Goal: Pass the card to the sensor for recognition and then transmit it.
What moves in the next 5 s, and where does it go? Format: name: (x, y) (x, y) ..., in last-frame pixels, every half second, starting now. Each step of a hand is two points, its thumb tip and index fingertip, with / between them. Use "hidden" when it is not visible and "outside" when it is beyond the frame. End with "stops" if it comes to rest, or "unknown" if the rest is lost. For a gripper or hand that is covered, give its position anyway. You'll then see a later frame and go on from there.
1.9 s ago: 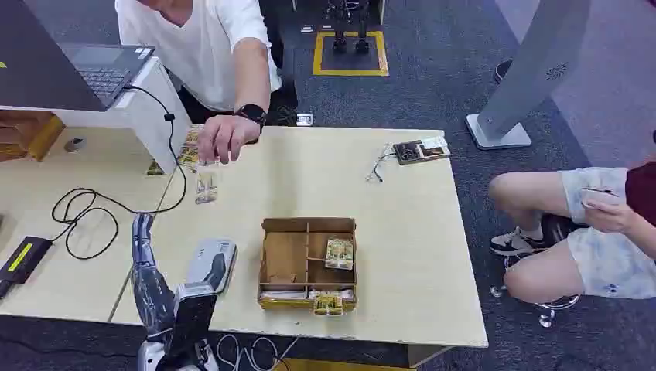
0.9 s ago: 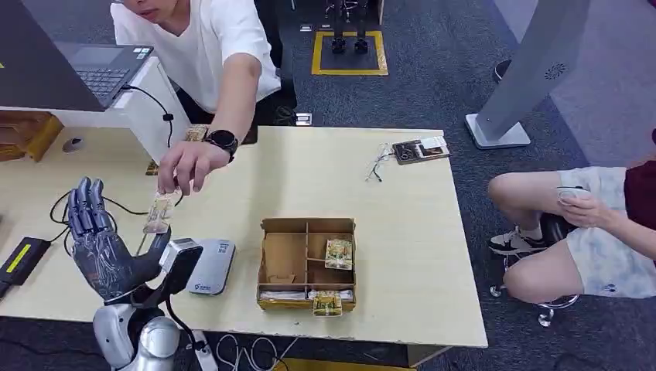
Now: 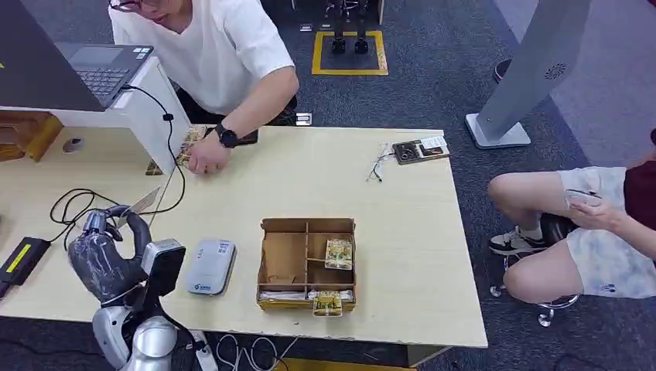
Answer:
pale printed card: (139, 206) (123, 208) (144, 221) (161, 234) (179, 247) (193, 258) (205, 266) (216, 277) (213, 277) (193, 271) (171, 271)
yellow printed card: (191, 158) (191, 158) (238, 179) (253, 218) (268, 256) (280, 287) stops
gray card reader: (211, 266) (211, 266) (211, 266) (211, 266) (211, 266) (211, 266) (211, 266) (211, 266) (209, 262) (203, 253) (200, 243)
white computer mouse: (584, 199) (612, 204) (612, 207) (604, 210) (595, 212) (582, 215) (569, 221) (557, 225) (548, 234) (540, 244) (536, 257)
robot hand: (130, 213)/(124, 209) (115, 220)/(106, 215) (133, 232)/(126, 225) (152, 243)/(146, 236) (171, 255)/(166, 247) (186, 265)/(179, 257) (197, 271)/(193, 262) (207, 280)/(202, 271) (203, 283)/(197, 273) (185, 278)/(176, 273) (166, 278)/(156, 275)
human hand on the left: (189, 159)/(192, 171) (198, 164)/(195, 177) (244, 171)/(244, 180) (256, 151)/(258, 161) (269, 132)/(273, 142) (279, 89)/(283, 97) (263, 61)/(268, 67) outside outside outside (268, 65)/(271, 72)
human hand on the right: (573, 203)/(569, 210) (621, 196)/(598, 209) (622, 199)/(598, 212) (612, 202)/(590, 215) (602, 205)/(581, 219) (590, 207)/(569, 218) (575, 213)/(555, 225) (557, 220)/(544, 236) (547, 230)/(536, 246) (539, 239)/(532, 255) (535, 251)/(533, 268)

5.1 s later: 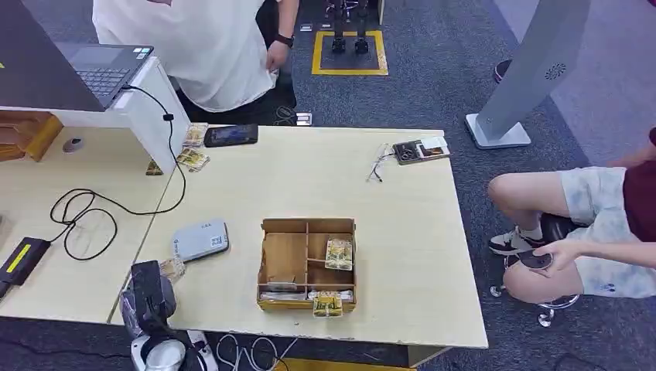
pale printed card: (166, 272) (128, 282) (113, 247) (97, 212) (102, 184) (137, 167) (163, 153) (177, 145) (191, 136) stops
gray card reader: (200, 241) (200, 241) (210, 253) (220, 264) (227, 272) stops
white computer mouse: (535, 259) (554, 264) (557, 230) (561, 195) (561, 174) (556, 173) (566, 175) (596, 184) (626, 192) (632, 194) (635, 197)
robot hand: (163, 279)/(152, 276) (126, 289)/(115, 282) (108, 256)/(101, 248) (90, 224)/(88, 213) (95, 201)/(90, 185) (134, 193)/(114, 165) (167, 198)/(132, 162) (188, 223)/(141, 184) (210, 247)/(150, 206) (238, 277)/(192, 229) (249, 289)/(213, 239)
human hand on the left: (268, 65)/(271, 72) (212, 184)/(208, 198) (191, 187)/(199, 213) (170, 189)/(189, 229) (159, 181)/(179, 224) (162, 157)/(168, 190) (184, 143)/(183, 168) (235, 146)/(236, 164) (286, 148)/(289, 160) (296, 150)/(300, 161) (296, 151)/(300, 162)
human hand on the right: (534, 253)/(534, 271) (550, 257)/(550, 277) (554, 227)/(549, 241) (557, 196)/(548, 206) (557, 177)/(546, 184) (551, 175)/(542, 183) (559, 176)/(550, 185) (585, 180)/(578, 191) (611, 185)/(606, 197) (617, 185)/(613, 198) (619, 189)/(615, 203)

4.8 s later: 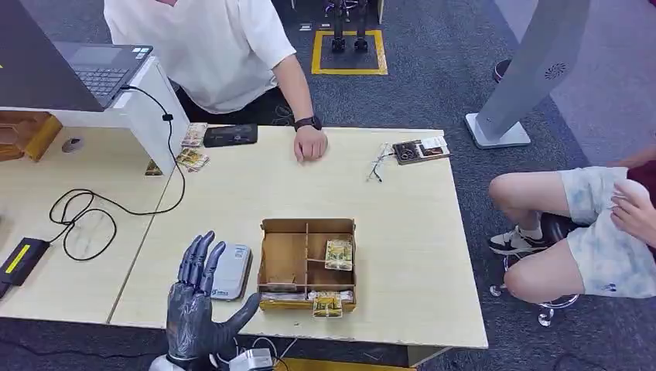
white computer mouse: (632, 194) (639, 203) (632, 203) (632, 203) (637, 199) (627, 194) (612, 188) (597, 183) (586, 178) (588, 177) (590, 176)
robot hand: (256, 295)/(222, 244) (238, 280)/(198, 232) (231, 275)/(191, 229) (245, 290)/(211, 242) (257, 305)/(230, 255) (274, 331)/(260, 280) (281, 318)/(270, 267) (288, 305)/(280, 255) (292, 295)/(288, 248) (288, 294)/(289, 261) (285, 293)/(291, 275)
human hand on the right: (617, 184)/(613, 198) (622, 197)/(619, 210) (617, 199)/(613, 210) (617, 198)/(613, 210) (621, 192)/(618, 206) (613, 184)/(610, 199) (599, 180)/(595, 192) (586, 176)/(581, 184) (575, 172)/(569, 179) stops

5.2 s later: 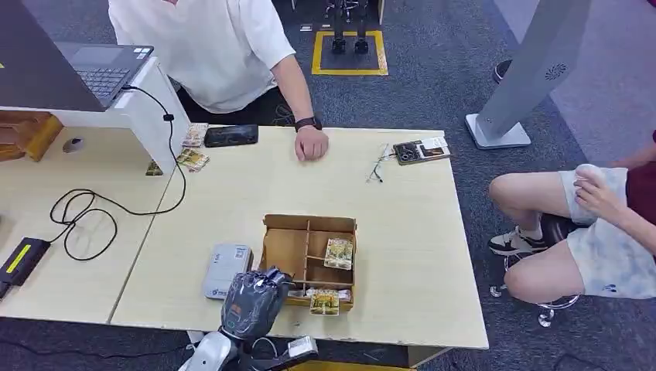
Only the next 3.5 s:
yellow printed card: (286, 285) (245, 244) (208, 220) (213, 183) (221, 157) (230, 169) (191, 156) (191, 159)
white computer mouse: (591, 175) (611, 164) (585, 139) (556, 133) (533, 127) (543, 123) (582, 131) (632, 155)
robot hand: (283, 292)/(291, 281) (234, 246)/(237, 237) (193, 222)/(197, 211) (201, 183)/(202, 173) (215, 155)/(212, 145) (246, 173)/(233, 150) (255, 179)/(213, 134) (249, 195)/(191, 148)
human hand on the left: (297, 151)/(301, 161) (297, 151)/(301, 161) (297, 151)/(301, 161) (251, 142)/(259, 161) (221, 141)/(231, 164) (238, 162)/(243, 170) (203, 149)/(205, 161) (194, 159)/(195, 170)
human hand on the right: (579, 171)/(574, 182) (603, 163)/(592, 171) (575, 139)/(567, 150) (548, 131)/(538, 137) (531, 123)/(516, 126) (553, 120)/(524, 121) (596, 128)/(564, 128) (649, 153)/(615, 152)

